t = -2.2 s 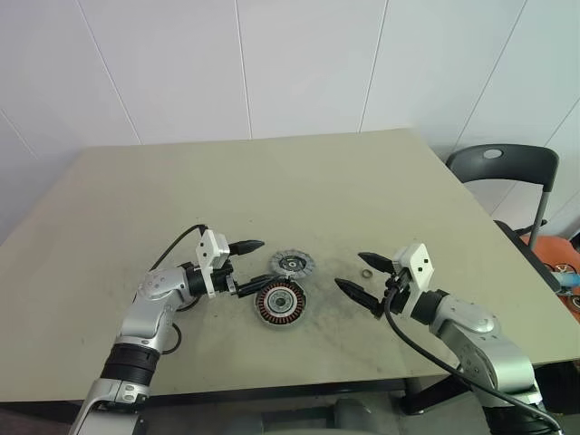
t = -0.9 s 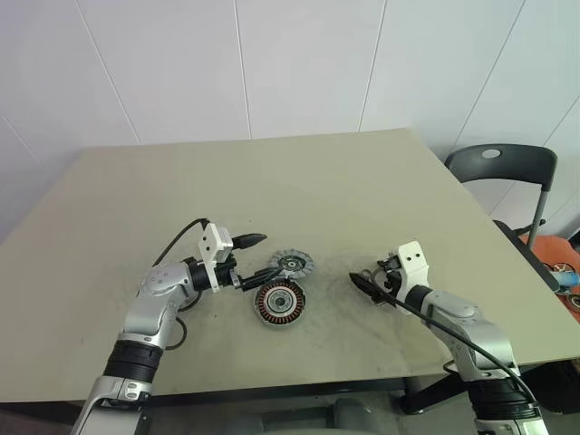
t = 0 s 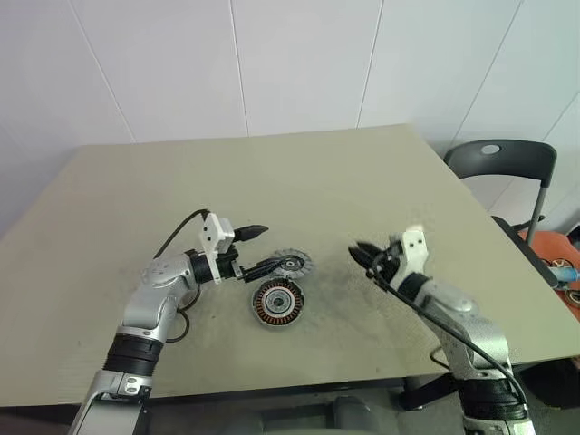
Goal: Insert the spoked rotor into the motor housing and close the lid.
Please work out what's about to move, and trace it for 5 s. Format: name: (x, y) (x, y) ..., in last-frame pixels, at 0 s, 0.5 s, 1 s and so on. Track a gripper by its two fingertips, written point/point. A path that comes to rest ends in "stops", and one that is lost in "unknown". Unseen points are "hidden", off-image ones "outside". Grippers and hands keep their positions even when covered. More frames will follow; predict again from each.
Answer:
left gripper: (269, 227)/(286, 259) (277, 223)/(293, 255) (286, 221)/(299, 253) (302, 220)/(312, 252) (328, 221)/(333, 254) (315, 218)/(319, 251) (295, 213)/(300, 245) (282, 210)/(290, 241) (273, 211)/(284, 241) (265, 212)/(278, 241) (258, 212)/(274, 241)
right gripper: (348, 247)/(356, 242) (329, 246)/(337, 238) (330, 256)/(337, 248) (339, 267)/(347, 260) (367, 276)/(377, 270) (355, 268)/(365, 262) (326, 260)/(334, 253) (309, 261)/(315, 252) (294, 275)/(300, 265) (279, 289)/(284, 278) (267, 300)/(271, 288)

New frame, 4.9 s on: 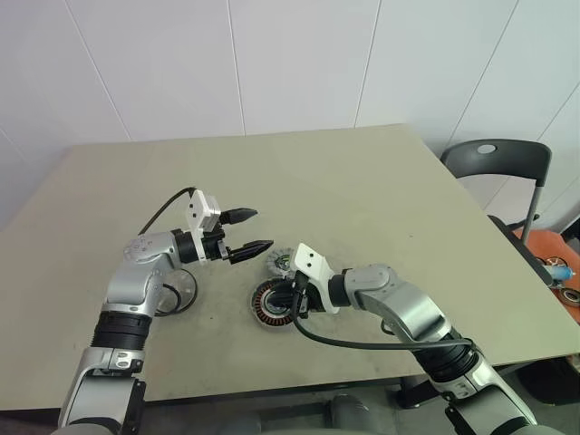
right gripper: (267, 300)/(271, 288) (266, 301)/(270, 288) (263, 304)/(268, 288) (257, 302)/(265, 290) (256, 310)/(260, 305) (265, 309)/(269, 304) (285, 302)/(289, 298) (302, 299)/(305, 290) (293, 308)/(298, 290) (289, 308)/(293, 299) (291, 303)/(293, 299)

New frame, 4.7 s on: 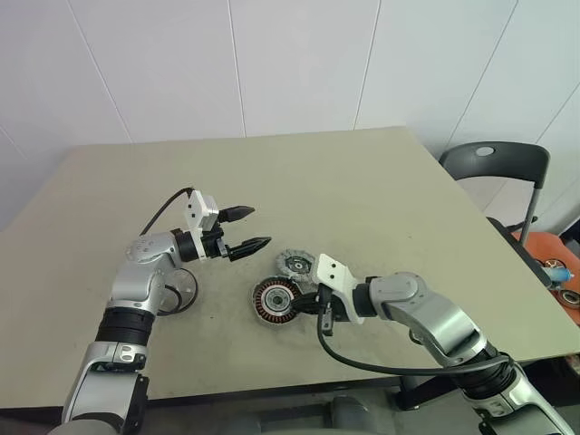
round grey lid: (297, 265) (295, 265) (294, 265) (290, 264) (287, 263) (284, 263) stops
left gripper: (256, 209)/(272, 238) (256, 209)/(273, 237) (256, 208)/(273, 237) (258, 208)/(275, 237) (252, 211)/(267, 241) (245, 214)/(260, 245) (241, 220)/(255, 252) (237, 227)/(249, 259) (237, 226)/(249, 259) (237, 225)/(250, 257) (238, 223)/(252, 254)
right gripper: (290, 305)/(293, 301) (291, 302)/(294, 297) (293, 312)/(296, 293) (291, 313)/(295, 298) (282, 309)/(285, 294) (274, 304)/(276, 290) (270, 303)/(273, 290) (270, 304)/(274, 292) (270, 304)/(274, 287) (269, 301)/(274, 286) (266, 296)/(269, 291)

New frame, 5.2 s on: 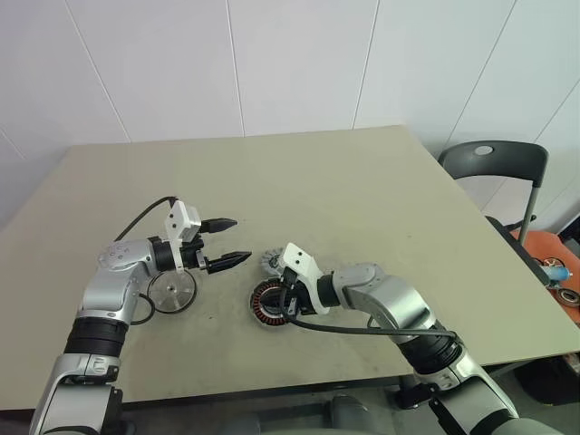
spoked rotor: (172, 291) (172, 291) (172, 291) (172, 291) (172, 291) (168, 293) (172, 291) (168, 291) (171, 291) (179, 286) (191, 278)
left gripper: (238, 222)/(252, 253) (239, 221)/(252, 252) (239, 220)/(254, 251) (241, 218)/(255, 248) (242, 215)/(257, 246) (208, 215)/(228, 237) (144, 255)/(166, 264) (169, 275)/(176, 276) (158, 275)/(161, 279) (182, 275)/(187, 279) (193, 265)/(197, 270)
right gripper: (260, 302)/(263, 296) (262, 305)/(265, 300) (268, 299)/(269, 294) (264, 300)/(267, 295) (268, 302)/(270, 297) (294, 266)/(296, 263) (288, 261)/(289, 258) (303, 242)/(305, 240) (286, 235)/(288, 233) (290, 232)/(292, 229) (302, 234)/(304, 230)

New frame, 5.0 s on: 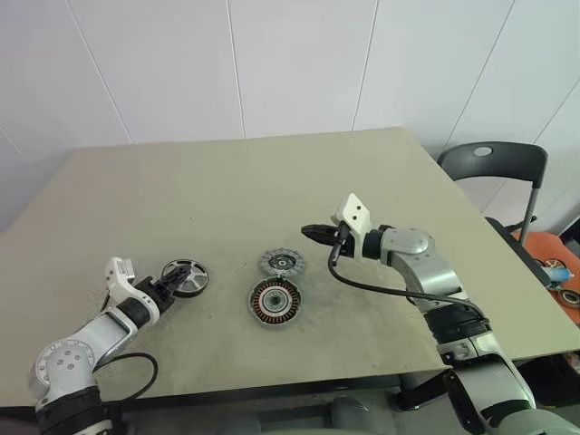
spoked rotor: (185, 278) (281, 271) (265, 285) (272, 289) (274, 291) (275, 289) (275, 290) (277, 298) (269, 297) (271, 304) (273, 304)
round grey lid: (282, 263) (279, 263) (282, 263) (283, 263) (283, 263) (283, 263) (283, 263) (288, 264) (290, 266) (296, 270) (298, 270)
left gripper: (187, 266)/(191, 270) (281, 256)/(285, 263) (265, 270)/(269, 276) (272, 275)/(275, 282) (275, 277)/(276, 284) (276, 275)/(278, 282) (276, 277)/(278, 284) (291, 281)/(294, 285) (264, 274)/(283, 291) (264, 265)/(276, 285) (285, 265)/(289, 274)
right gripper: (301, 231)/(303, 227) (321, 275)/(323, 271) (322, 274)/(323, 270) (320, 274)/(322, 270) (320, 269)/(322, 266) (320, 267)/(322, 265) (320, 266)/(322, 263) (319, 264)/(321, 261) stops

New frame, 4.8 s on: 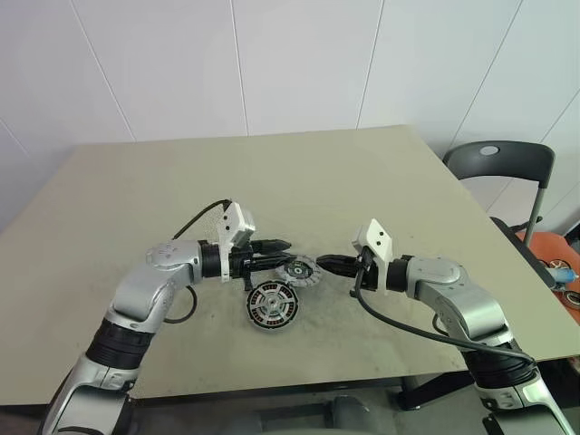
spoked rotor: (273, 304) (273, 304) (272, 304) (271, 304) (269, 304) (268, 304) (266, 304) (262, 300) (265, 292) (274, 284) (279, 285)
motor housing with copper coils: (273, 305) (273, 305) (272, 305) (271, 305) (269, 305) (268, 305) (266, 305) (262, 303) (266, 296) (275, 288) (279, 291)
round grey lid: (298, 270) (298, 270) (297, 270) (295, 269) (294, 269) (292, 268) (290, 267) (288, 268) (287, 265) (286, 259) (296, 260)
left gripper: (292, 245)/(296, 257) (275, 295)/(277, 300) (256, 293)/(258, 297) (237, 291)/(239, 295) (237, 289)/(239, 292) (238, 285)/(240, 289) (237, 284)/(239, 288) (235, 283)/(237, 287) (236, 280)/(237, 284) stops
right gripper: (316, 262)/(318, 258) (315, 260)/(317, 257) (312, 284)/(310, 276) (308, 307)/(303, 294) (310, 322)/(298, 297) (309, 319)/(292, 289) (305, 317)/(281, 283) (301, 317)/(276, 289) (302, 309)/(282, 288) (305, 297)/(291, 278) (309, 298)/(295, 280)

